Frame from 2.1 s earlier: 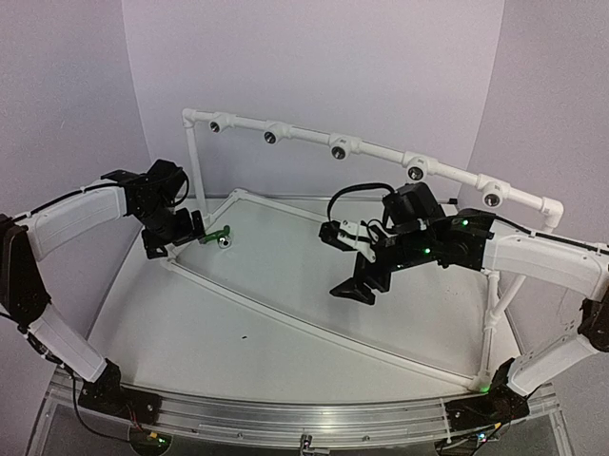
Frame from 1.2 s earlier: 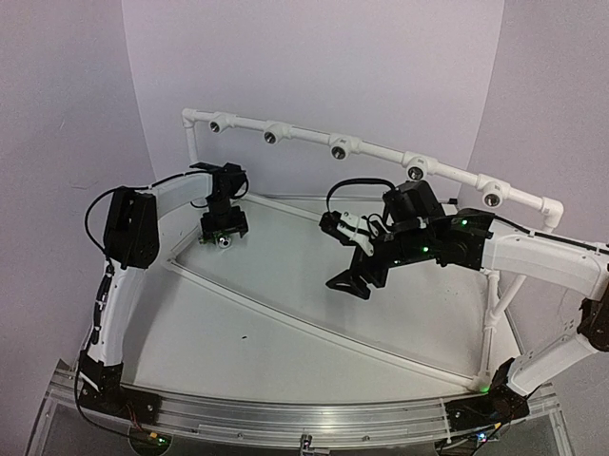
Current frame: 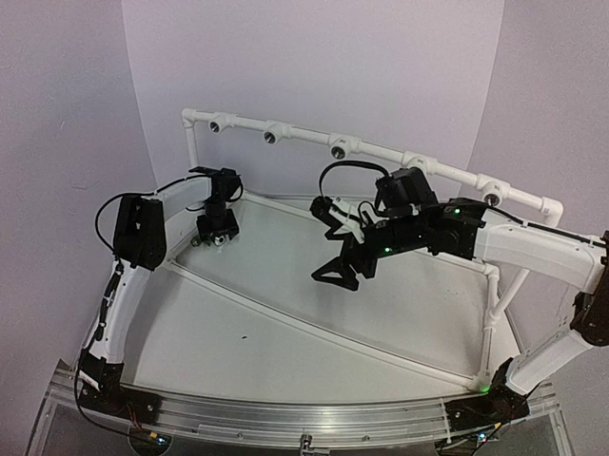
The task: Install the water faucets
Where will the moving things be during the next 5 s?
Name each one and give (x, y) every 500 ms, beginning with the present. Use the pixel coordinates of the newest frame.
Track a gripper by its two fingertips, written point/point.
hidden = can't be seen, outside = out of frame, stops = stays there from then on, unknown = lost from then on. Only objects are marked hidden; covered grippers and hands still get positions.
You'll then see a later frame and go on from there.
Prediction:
green faucet: (213, 237) (207, 237) (197, 227) (192, 198) (192, 182) (198, 178) (205, 173) (207, 186) (209, 201) (217, 218) (224, 234)
left gripper: (209, 245)/(230, 239) (206, 245)/(222, 239) (200, 236)/(214, 230) (196, 214)/(204, 200) (196, 203)/(200, 183) (199, 198)/(199, 176) (203, 194)/(199, 168) (205, 207)/(200, 174) (207, 221)/(203, 182) (213, 232)/(215, 201) (219, 243)/(227, 219)
right gripper: (312, 276)/(325, 235) (311, 278)/(323, 237) (307, 277)/(319, 236) (273, 268)/(290, 228) (249, 254)/(269, 217) (227, 232)/(252, 200) (206, 210)/(235, 182) (211, 210)/(229, 191) (218, 213)/(223, 200) (225, 225)/(230, 214) (231, 237)/(236, 227)

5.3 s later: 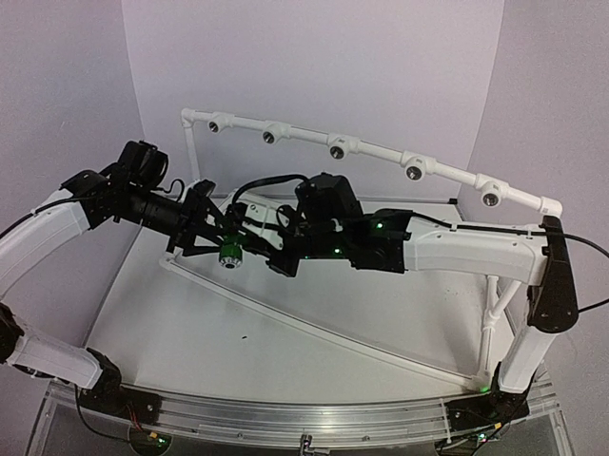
green faucet: (228, 243) (232, 246) (233, 248) (233, 248) (234, 249) (235, 250) (235, 250) (235, 249) (218, 225) (202, 186) (194, 165)
left gripper: (222, 249)/(233, 229) (232, 254)/(241, 235) (234, 255)/(242, 237) (235, 254)/(242, 235) (236, 254)/(243, 237) (237, 255)/(244, 239) (237, 254)/(243, 239) (239, 251)/(243, 239) (221, 225)/(229, 213) (205, 182)/(211, 173) (196, 160)/(200, 152)
right gripper: (235, 244)/(239, 235) (238, 247)/(242, 238) (242, 252)/(245, 236) (246, 258)/(249, 232) (247, 258)/(250, 232) (246, 256)/(249, 233) (247, 257)/(250, 231) (247, 257)/(250, 231) (259, 253)/(266, 215) (293, 201)/(306, 159) (342, 169)/(355, 130)

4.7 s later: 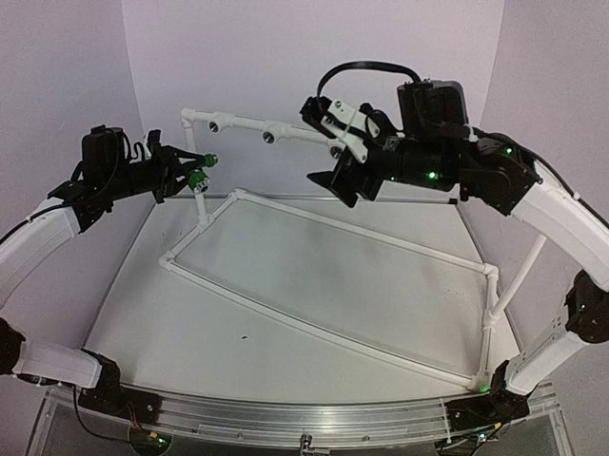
green faucet: (198, 171) (192, 162) (194, 155) (193, 146) (192, 140) (197, 147) (199, 145) (201, 143) (202, 141) (206, 139) (207, 138)
left gripper: (201, 166)/(206, 158) (193, 157)/(197, 149) (194, 152)/(198, 144) (192, 143)/(196, 135) (191, 136)/(194, 128) (197, 142)/(199, 136) (199, 142)/(202, 135) (200, 138)/(203, 132) (202, 136)/(204, 129) (206, 134)/(208, 128) (207, 134)/(209, 127)
right gripper: (307, 176)/(323, 134) (359, 166)/(371, 127) (354, 161)/(366, 132) (353, 158)/(363, 136) (353, 158)/(361, 141) (352, 160)/(361, 143) (352, 160)/(361, 143) (352, 160)/(361, 143) (352, 160)/(361, 143) (354, 158)/(363, 143) (357, 157)/(365, 142)

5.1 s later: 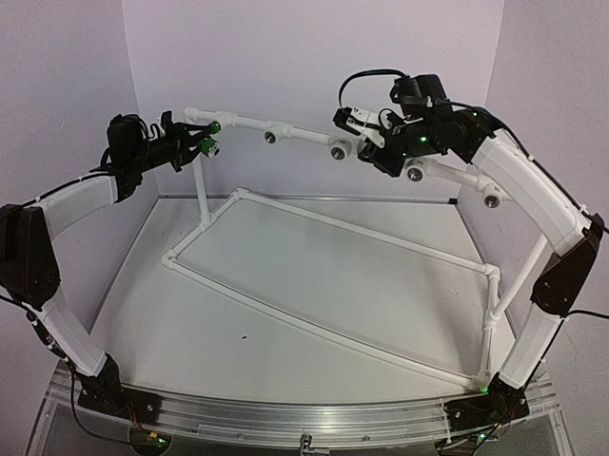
white pipe frame with sockets: (359, 237) (359, 237) (360, 237) (361, 237) (361, 237) (362, 237) (362, 237) (362, 237) (359, 238) (348, 243) (347, 243)
left gripper: (207, 134)/(209, 126) (209, 134)/(211, 127) (210, 136)/(214, 129) (211, 138)/(217, 130) (212, 138)/(213, 130) (213, 138)/(210, 130) (213, 138)/(210, 129) (213, 139)/(210, 127) (215, 166)/(209, 120) (216, 190)/(210, 130) (232, 193)/(216, 135)

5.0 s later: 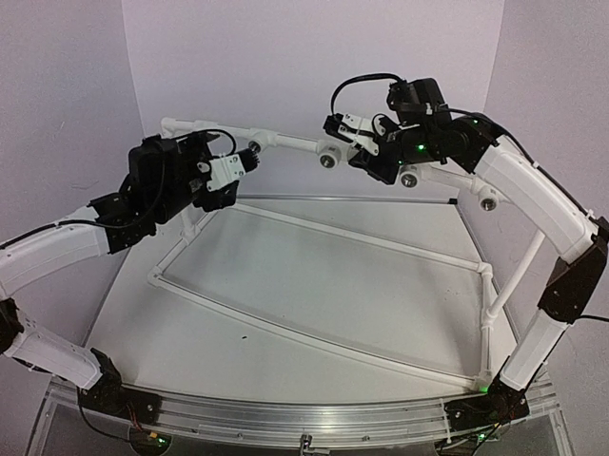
green faucet: hidden hidden (183, 171) (208, 246) (208, 253) (208, 253) (208, 253) (204, 236) (199, 209) (183, 216) (198, 229)
left gripper: (232, 198)/(218, 135) (226, 133)/(194, 133) (178, 123)/(163, 156) (167, 148)/(163, 181) (183, 187)/(163, 209) (206, 222)/(185, 231) (211, 244)/(193, 249) (207, 228)/(193, 234) (203, 199)/(188, 208) (188, 200)/(174, 214) (204, 216)/(193, 227)
right gripper: (348, 162)/(357, 148) (345, 162)/(354, 147) (338, 158)/(346, 142) (337, 156)/(347, 138) (335, 161)/(351, 131) (348, 168)/(370, 130) (350, 167)/(370, 128) (327, 188)/(341, 145) (292, 217)/(299, 173) (225, 248)/(234, 209) (221, 255)/(227, 213)

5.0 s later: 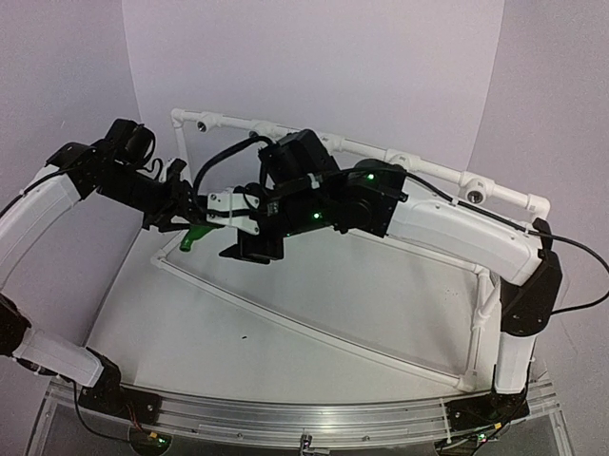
green faucet: (197, 228) (216, 246) (224, 254) (240, 270) (245, 272) (249, 271) (250, 265) (244, 208) (241, 195) (239, 185) (237, 176)
left gripper: (202, 215)/(191, 226) (227, 230)/(212, 245) (233, 237)/(219, 256) (250, 253)/(232, 271) (254, 256)/(237, 273) (259, 253)/(241, 272) (258, 230)/(231, 257) (185, 154)/(182, 162) (201, 157)/(200, 163) (226, 165)/(225, 171) (247, 173)/(246, 179)
right gripper: (219, 254)/(226, 213) (244, 264)/(242, 210) (258, 256)/(248, 209) (255, 266)/(248, 220) (261, 272)/(254, 238) (262, 265)/(258, 250) (260, 256)/(258, 244) (256, 198)/(259, 180) (255, 182)/(257, 168) (254, 169)/(254, 158) (253, 157)/(252, 150)

